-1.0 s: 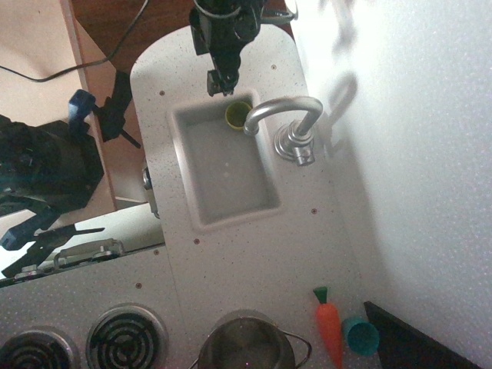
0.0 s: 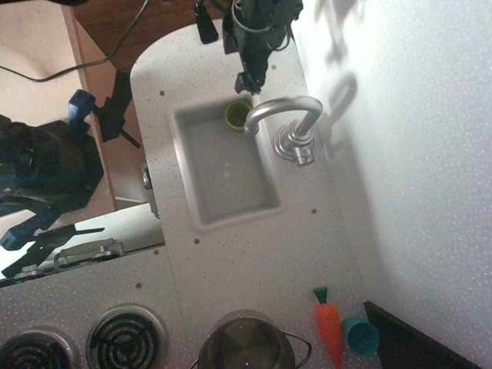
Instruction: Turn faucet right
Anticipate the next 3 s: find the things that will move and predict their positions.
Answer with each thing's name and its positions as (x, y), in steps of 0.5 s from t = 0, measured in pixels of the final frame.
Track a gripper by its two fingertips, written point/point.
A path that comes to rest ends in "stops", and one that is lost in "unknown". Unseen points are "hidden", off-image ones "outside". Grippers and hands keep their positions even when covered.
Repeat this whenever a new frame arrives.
silver curved faucet: (290, 127) (294, 136) (297, 141) (297, 141) (300, 141) (305, 141) (309, 141)
black robot gripper: (238, 91)/(255, 93) (256, 131)/(271, 134) (256, 169)/(271, 175) (237, 164)/(252, 166) (241, 158)/(256, 159) (252, 153)/(266, 154) (262, 147)/(277, 148)

